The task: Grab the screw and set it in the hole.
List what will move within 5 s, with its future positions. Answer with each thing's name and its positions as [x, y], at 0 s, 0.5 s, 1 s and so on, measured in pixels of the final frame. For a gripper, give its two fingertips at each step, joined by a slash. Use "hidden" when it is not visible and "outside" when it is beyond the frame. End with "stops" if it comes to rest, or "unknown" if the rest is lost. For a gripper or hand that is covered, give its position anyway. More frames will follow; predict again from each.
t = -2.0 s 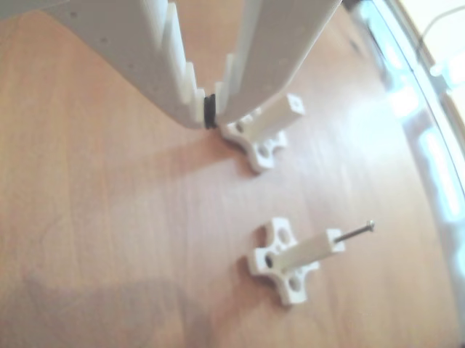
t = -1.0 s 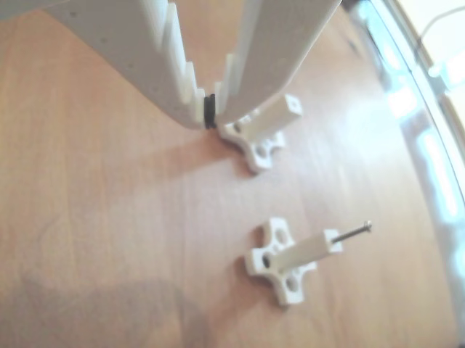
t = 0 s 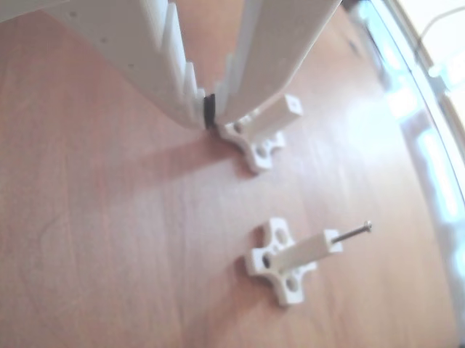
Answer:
silver screw: [351, 233] [354, 221] [358, 208] [335, 198] [296, 191] [225, 207] [243, 177] [248, 159] [231, 154] [229, 148] [234, 148]
white robot gripper: [207, 125]/[214, 125] [207, 126]/[214, 126] [207, 127]/[214, 127] [207, 132]/[214, 132] [207, 140]/[214, 140] [209, 130]/[222, 130] [209, 128]/[245, 129] [209, 128]/[264, 130] [209, 129]/[271, 131] stops

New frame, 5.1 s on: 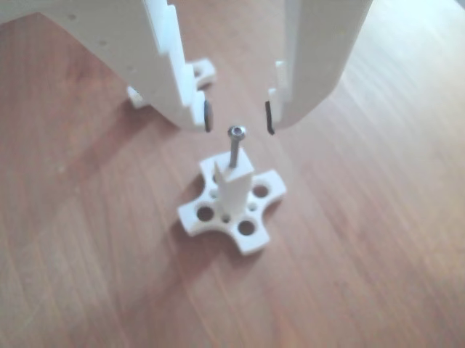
silver screw: [235, 149] [233, 144] [235, 132] [234, 126] [225, 122] [217, 124] stops
white robot gripper: [209, 128]/[271, 130] [209, 128]/[271, 130] [209, 128]/[268, 130] [209, 128]/[262, 130] [209, 128]/[259, 130] [209, 129]/[256, 131] [209, 128]/[246, 130] [209, 128]/[240, 129] [209, 128]/[230, 129] [209, 128]/[227, 128] [209, 129]/[225, 128]

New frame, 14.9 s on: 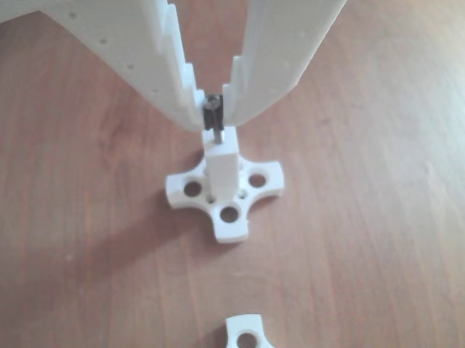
silver screw: [216, 121] [220, 119] [224, 116] [223, 113] [238, 112] [255, 118] [254, 132] [264, 126] [339, 94] [392, 71] [361, 84]
white robot gripper: [209, 127]/[222, 127] [209, 127]/[227, 127] [209, 127]/[233, 127] [209, 127]/[252, 128] [209, 127]/[291, 129] [209, 128]/[325, 129] [209, 128]/[313, 129] [208, 127]/[233, 127] [208, 126]/[222, 127] [207, 126]/[214, 126] [207, 126]/[214, 126]

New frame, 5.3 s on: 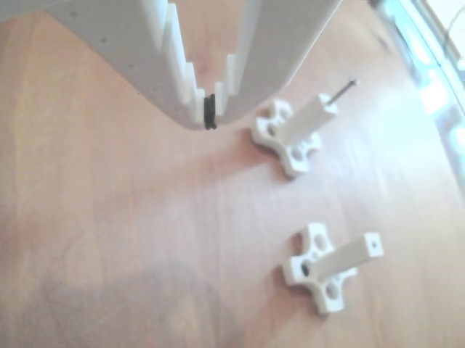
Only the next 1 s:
silver screw: [342, 92] [324, 102] [307, 112]

